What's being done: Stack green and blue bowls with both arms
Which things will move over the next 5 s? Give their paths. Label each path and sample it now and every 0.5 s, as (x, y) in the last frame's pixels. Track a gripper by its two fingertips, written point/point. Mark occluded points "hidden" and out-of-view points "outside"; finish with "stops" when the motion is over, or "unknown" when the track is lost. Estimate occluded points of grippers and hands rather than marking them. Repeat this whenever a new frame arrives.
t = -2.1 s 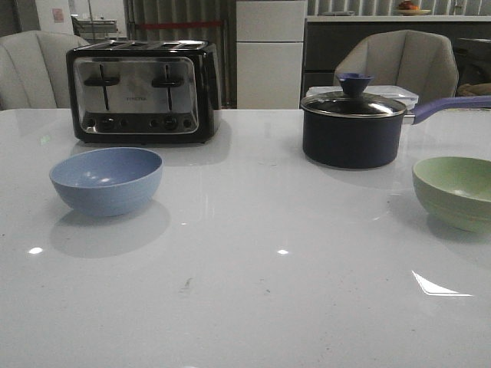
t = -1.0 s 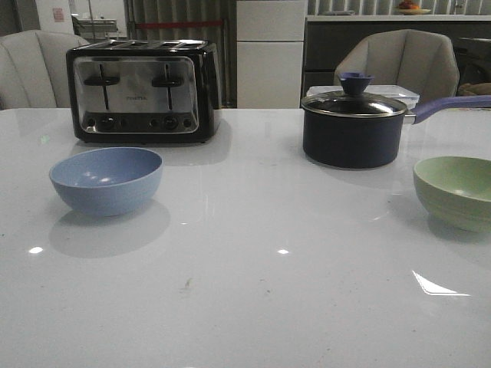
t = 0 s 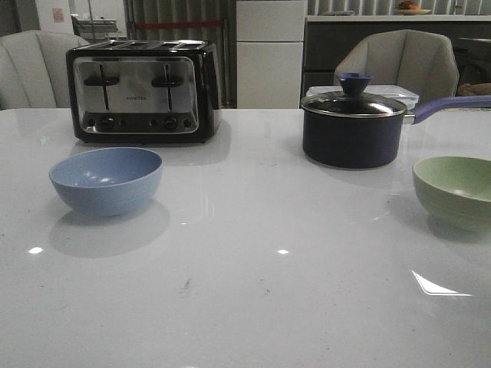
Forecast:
green bowl: (470, 194) (470, 194) (470, 194) (470, 194) (469, 194) (453, 180) (365, 144) (296, 201) (273, 237) stops
robot's right gripper: outside outside outside outside outside outside (403, 140)/(419, 140) (314, 210)/(328, 207) (302, 231)/(324, 226) (293, 137)/(330, 131) (428, 30)/(471, 23)

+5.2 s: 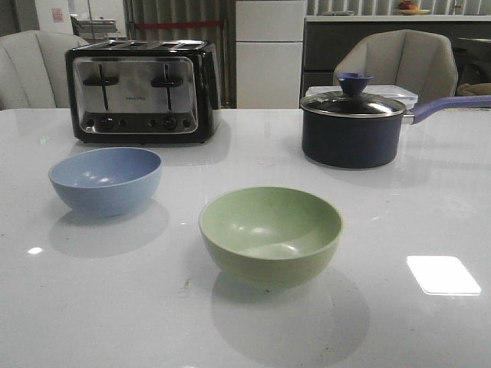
blue bowl: (106, 181) (106, 181) (106, 181) (106, 181) (104, 180) (114, 164) (183, 120) (263, 179) (271, 211) stops
robot's left gripper: outside outside outside/(42, 152) (54, 178)/(89, 178) (67, 181)/(79, 181) (70, 166)/(79, 167) (145, 88)/(154, 90) (220, 155)/(229, 157) (225, 189)/(245, 194) (190, 89)/(223, 92) (13, 58)/(42, 65)

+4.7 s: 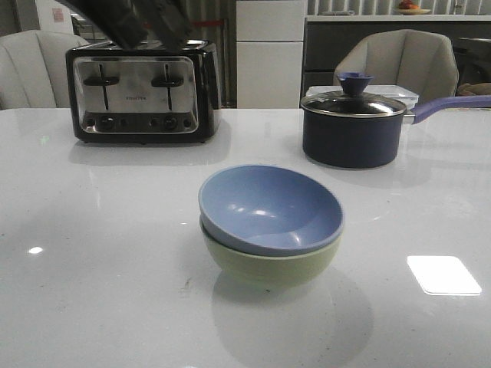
robot's left gripper: (139, 58)/(173, 61) outside outside outside outside outside outside outside outside stops

